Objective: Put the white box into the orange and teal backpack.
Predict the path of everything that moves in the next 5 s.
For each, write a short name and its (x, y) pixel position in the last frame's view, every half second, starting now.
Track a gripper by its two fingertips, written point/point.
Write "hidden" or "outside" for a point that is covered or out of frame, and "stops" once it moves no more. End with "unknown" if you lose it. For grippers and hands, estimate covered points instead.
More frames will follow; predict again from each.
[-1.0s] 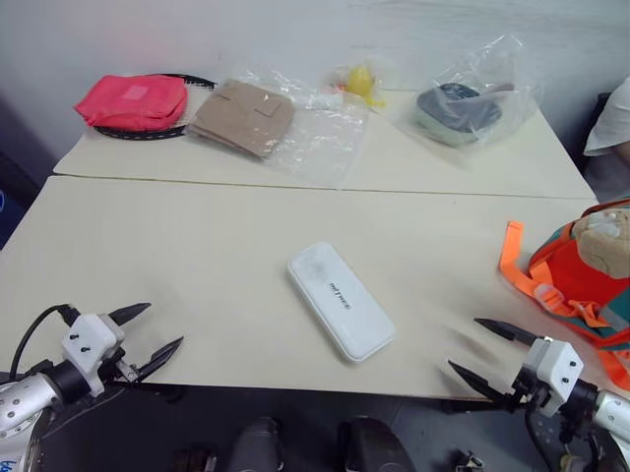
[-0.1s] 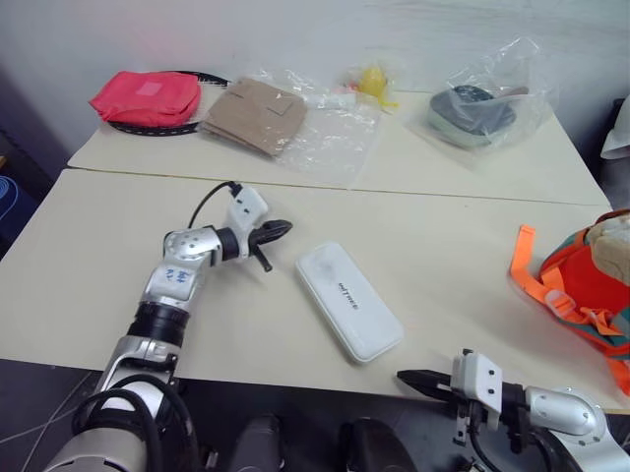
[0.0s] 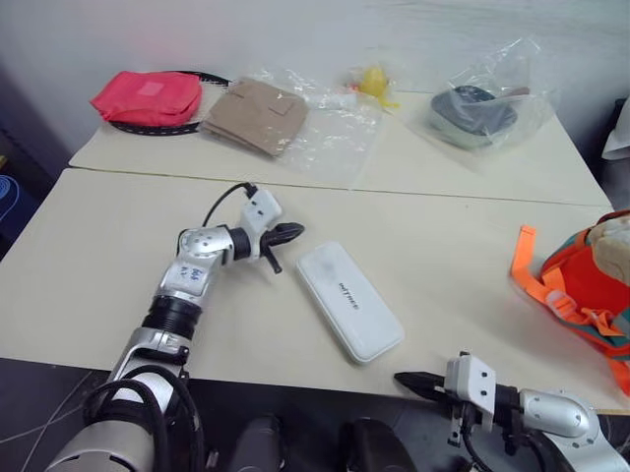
white rectangular box: (349, 302) (350, 306) (357, 309) (357, 309) (357, 309) (353, 307) (346, 305) (332, 290) (326, 295) (292, 283) (234, 252)
orange and teal backpack: (604, 283) (604, 283) (604, 283) (604, 283) (604, 283) (604, 283) (604, 283) (604, 282) (603, 281) (574, 271) (497, 246)
beige plush zipper charm: (618, 247) (618, 247) (618, 247) (618, 247) (618, 247) (620, 248) (622, 250) (619, 247) (614, 243) (552, 230) (396, 204)
left gripper: (303, 226)/(304, 229) (315, 249)/(316, 253) (293, 289)/(294, 293) (287, 293)/(282, 300) (282, 296)/(270, 307) (309, 296)/(296, 308) (329, 296)/(317, 308) (311, 294)/(304, 302) (306, 303)/(300, 306) (276, 290)/(272, 295) (225, 259)/(223, 268)
right gripper: (394, 375)/(394, 378) (391, 355)/(391, 358) (420, 299)/(420, 302) (421, 305)/(421, 308) (421, 312)/(421, 315) (418, 315)/(418, 318) (414, 320)/(414, 323) (526, 296)/(496, 314) outside (526, 287)/(522, 291) (375, 278)/(373, 282)

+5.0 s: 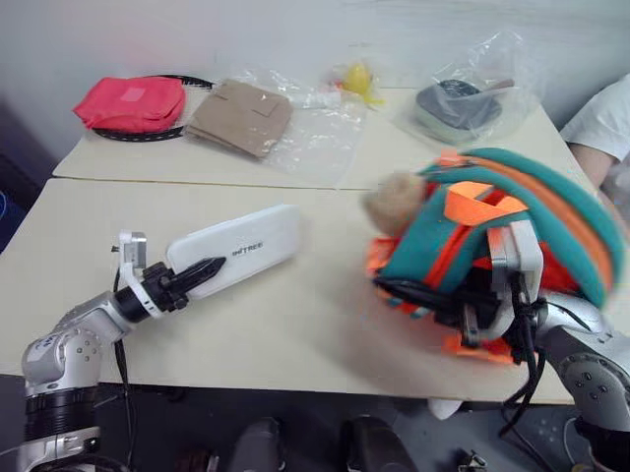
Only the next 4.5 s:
white rectangular box: (234, 252) (185, 231) (251, 226) hidden hidden hidden hidden hidden hidden hidden
orange and teal backpack: (497, 246) (407, 246) (411, 241) (420, 241) (425, 240) (423, 237) (421, 233) (410, 232) stops
beige plush zipper charm: (396, 204) (344, 262) (337, 259) (335, 254) (332, 250) (332, 244) (337, 231) (290, 236) (288, 270) (286, 276)
left gripper: (225, 259)/(223, 268) (177, 244)/(176, 253) (236, 243)/(232, 247) (325, 226)/(322, 234) (365, 212)/(364, 241) (317, 217)/(316, 279) (329, 207)/(340, 253) (287, 219)/(298, 246) (260, 266)/(272, 295) (228, 284)/(240, 325)
right gripper: (375, 278)/(373, 282) (380, 312)/(379, 315) (362, 305)/(361, 308) (360, 304)/(359, 307) (357, 303)/(356, 306) (356, 297)/(355, 300) (355, 293)/(354, 296) (356, 293)/(355, 296) (392, 282)/(382, 296) (444, 265)/(419, 297)

